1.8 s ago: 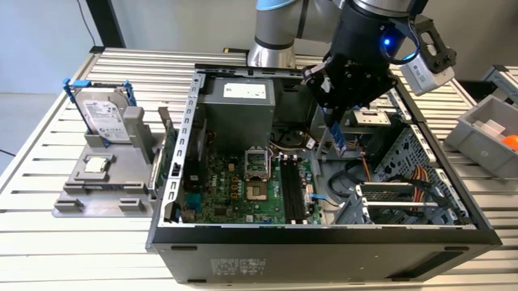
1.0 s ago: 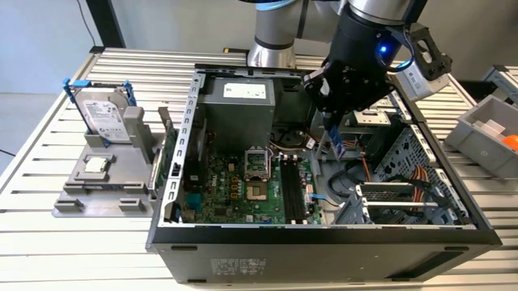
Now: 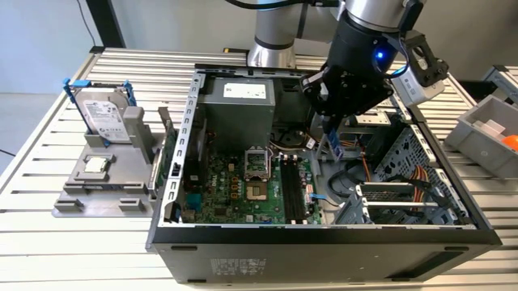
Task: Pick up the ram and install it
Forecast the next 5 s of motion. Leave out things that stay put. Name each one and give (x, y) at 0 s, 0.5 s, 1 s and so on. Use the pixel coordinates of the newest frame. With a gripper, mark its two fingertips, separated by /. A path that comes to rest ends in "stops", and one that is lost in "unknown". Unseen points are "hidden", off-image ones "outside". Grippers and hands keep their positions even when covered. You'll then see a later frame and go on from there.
blue ram stick: (329, 128) (329, 129) (328, 130) (328, 131) (327, 133) (327, 134) (326, 136) (326, 138) stops
gripper: (329, 129)/(329, 129) (329, 130)/(329, 130) (328, 131)/(328, 131) (328, 132)/(328, 132) (327, 133)/(327, 133) (326, 135)/(326, 135) (326, 136)/(326, 136) stops

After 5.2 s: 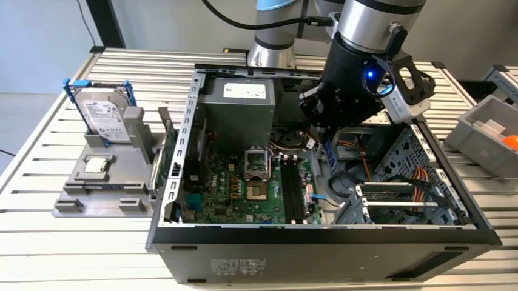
blue ram stick: (325, 140) (324, 142) (323, 144) (322, 146) (321, 148) (320, 150) (319, 152) (318, 154) (317, 157) (316, 160) (314, 164)
gripper: (325, 140)/(325, 140) (324, 140)/(324, 140) (324, 141)/(324, 141) (323, 144)/(323, 144) (322, 147)/(322, 147) (322, 148)/(322, 148) (321, 150)/(321, 150) (320, 151)/(320, 151) (320, 152)/(320, 152) (319, 155)/(319, 155) (317, 158)/(317, 158)

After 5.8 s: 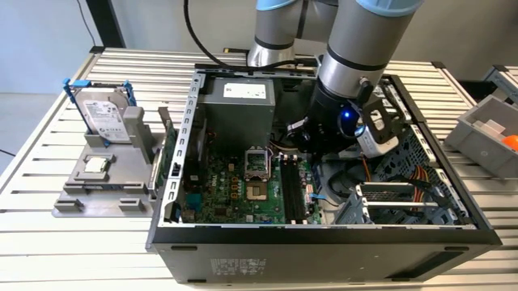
blue ram stick: (312, 169) (311, 171) (309, 174) (308, 177) (307, 179) (306, 181) (306, 182) (306, 183) (306, 185) stops
gripper: (313, 162)/(313, 162) (311, 164)/(311, 164) (310, 167)/(310, 167) (309, 171)/(309, 171) (307, 173)/(307, 173) (306, 176)/(306, 176) (306, 178)/(306, 178) (305, 180)/(305, 180) (305, 181)/(305, 181) stops

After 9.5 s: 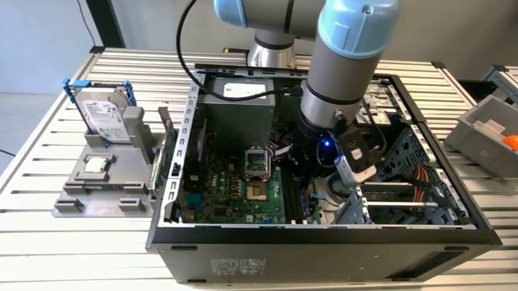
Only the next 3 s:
gripper: (302, 186)/(302, 186) (301, 187)/(301, 187) (300, 188)/(300, 188) (300, 187)/(300, 187) (300, 187)/(300, 187) (323, 183)/(280, 182) (326, 177)/(281, 176)

